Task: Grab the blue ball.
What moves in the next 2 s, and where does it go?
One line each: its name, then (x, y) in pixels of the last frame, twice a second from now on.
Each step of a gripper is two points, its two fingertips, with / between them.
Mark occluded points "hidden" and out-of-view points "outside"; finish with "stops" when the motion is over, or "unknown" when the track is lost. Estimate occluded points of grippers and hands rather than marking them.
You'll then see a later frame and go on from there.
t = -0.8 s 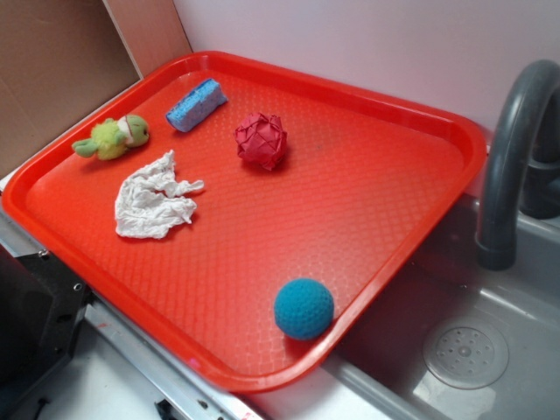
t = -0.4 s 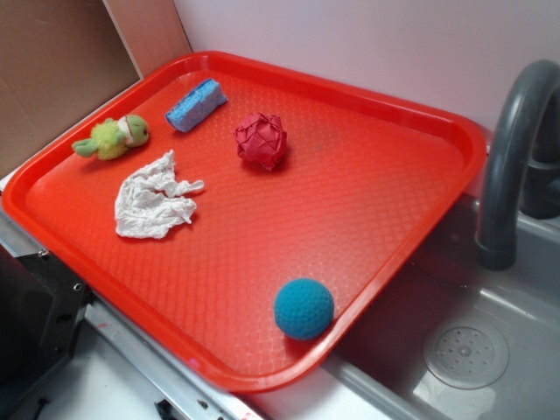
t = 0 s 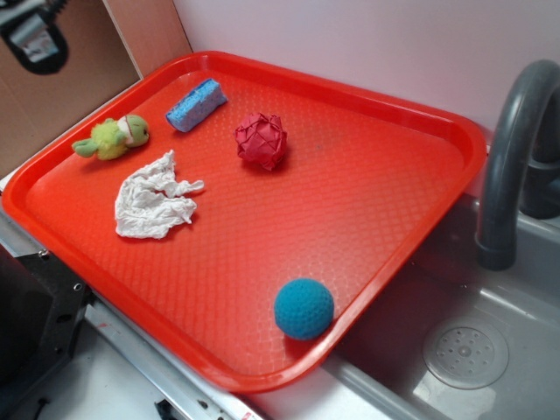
blue ball: (304, 309) (304, 309) (304, 309) (306, 308) (316, 302)
robot's right gripper: (22, 15)/(38, 51) (198, 92)/(170, 157) (268, 189)/(218, 259) (311, 280)/(266, 349) (337, 312)/(302, 362)

